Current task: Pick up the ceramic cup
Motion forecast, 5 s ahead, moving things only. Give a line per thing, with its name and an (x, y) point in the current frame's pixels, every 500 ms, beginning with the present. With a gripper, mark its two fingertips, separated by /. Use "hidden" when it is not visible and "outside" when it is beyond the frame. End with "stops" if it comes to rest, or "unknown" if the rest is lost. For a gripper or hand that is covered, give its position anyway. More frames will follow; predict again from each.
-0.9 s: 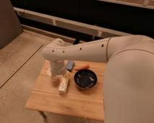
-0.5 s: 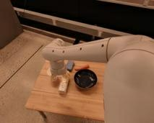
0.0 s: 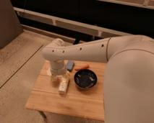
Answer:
robot's right gripper: (53, 81)/(68, 80) (53, 81)/(68, 79) (53, 81)/(68, 79) (53, 77)/(68, 75) (55, 65)/(69, 65) (55, 65)/(69, 65) (62, 66)/(75, 65) (57, 64)/(70, 62) (53, 64)/(65, 65) (56, 68)/(68, 69) (53, 73)/(65, 72)

